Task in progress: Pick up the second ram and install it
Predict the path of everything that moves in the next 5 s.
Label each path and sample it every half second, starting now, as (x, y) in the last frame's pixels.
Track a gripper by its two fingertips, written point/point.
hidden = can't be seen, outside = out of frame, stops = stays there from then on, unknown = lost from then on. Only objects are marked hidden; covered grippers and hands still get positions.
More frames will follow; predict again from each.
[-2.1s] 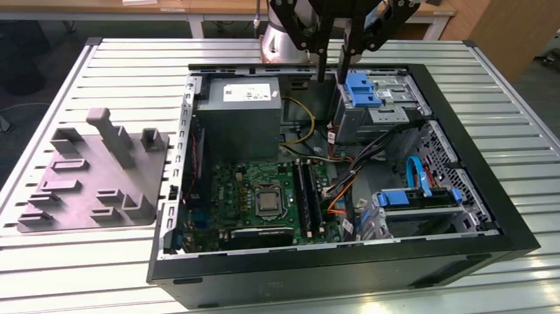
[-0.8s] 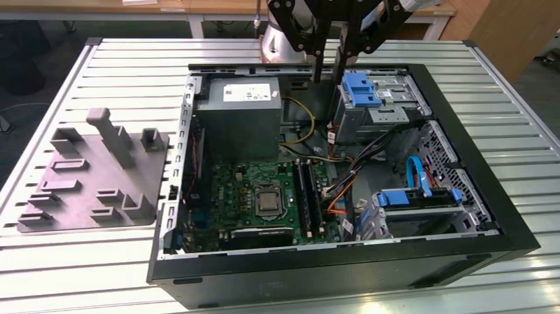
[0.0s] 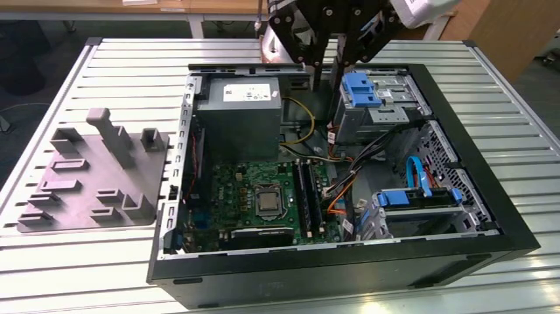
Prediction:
gripper: (333, 94)/(315, 95) (332, 100)/(314, 101) (331, 106)/(314, 107) (330, 110)/(313, 111) (329, 114)/(312, 115) (328, 118)/(312, 119) (328, 121)/(311, 122) (327, 123)/(311, 124) (327, 124)/(311, 125) (326, 127)/(310, 128) (326, 129)/(310, 130)

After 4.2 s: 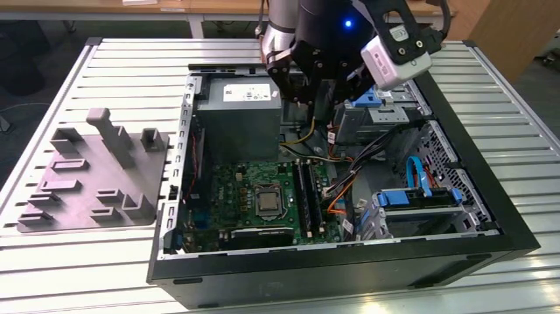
gripper: (327, 125)/(310, 126) (326, 128)/(310, 129) (325, 130)/(310, 130) (325, 131)/(310, 132) (325, 132)/(309, 133) (324, 136)/(309, 137) (323, 140)/(308, 141) (323, 144)/(308, 145) (322, 148)/(307, 149) (321, 151)/(307, 152) (320, 155)/(306, 156)

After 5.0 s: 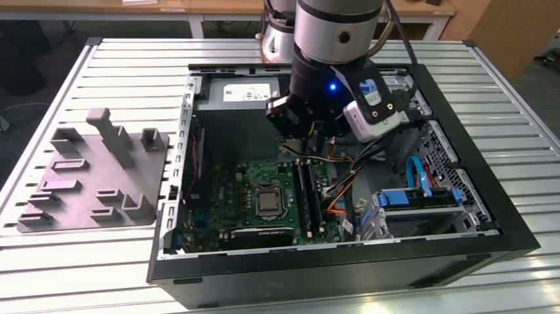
gripper: (320, 155)/(306, 156) (319, 159)/(305, 160) (319, 162)/(305, 163) (319, 164)/(305, 164) (318, 166)/(305, 167) (318, 168)/(304, 169) (318, 171)/(304, 171) (317, 174)/(304, 174) (317, 176)/(304, 177) (316, 178)/(304, 179) (316, 181)/(303, 182)

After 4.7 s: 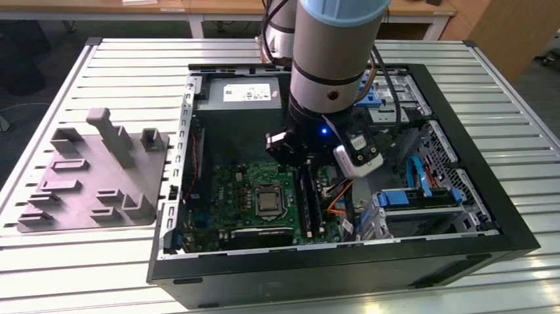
gripper: (316, 180)/(303, 180) (316, 182)/(303, 183) (316, 182)/(303, 183) (316, 183)/(303, 184) (315, 184)/(303, 184) (315, 184)/(303, 185) (315, 186)/(303, 187) (315, 188)/(303, 189) stops

